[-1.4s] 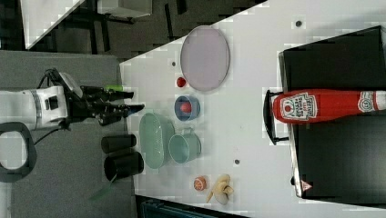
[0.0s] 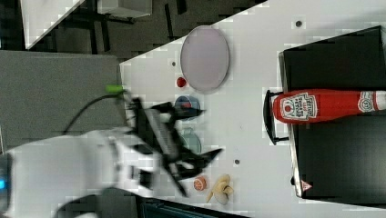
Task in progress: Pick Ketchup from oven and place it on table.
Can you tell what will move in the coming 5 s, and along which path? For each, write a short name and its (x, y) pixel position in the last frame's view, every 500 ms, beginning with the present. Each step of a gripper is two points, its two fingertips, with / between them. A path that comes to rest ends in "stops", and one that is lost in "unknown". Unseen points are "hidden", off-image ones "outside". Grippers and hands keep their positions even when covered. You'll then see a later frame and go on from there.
red ketchup bottle: (326, 105) (326, 105) (326, 104) (326, 102) (319, 102) (313, 102) (245, 95) (154, 85) (182, 100) (215, 117) (236, 126)
black robot gripper: (206, 111)/(223, 149) (263, 97)/(277, 137) (296, 91)/(305, 128) (290, 95)/(296, 123) (286, 94)/(293, 123) (282, 93)/(290, 123) (220, 90)/(234, 117) (136, 87)/(156, 107) (167, 101)/(184, 119) (202, 116)/(217, 132) (207, 120)/(222, 135)

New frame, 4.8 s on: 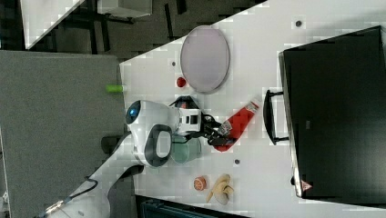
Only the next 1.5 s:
black robot gripper: (223, 125)/(236, 140) (184, 111)/(200, 128) (144, 97)/(163, 116) (105, 83)/(126, 104)

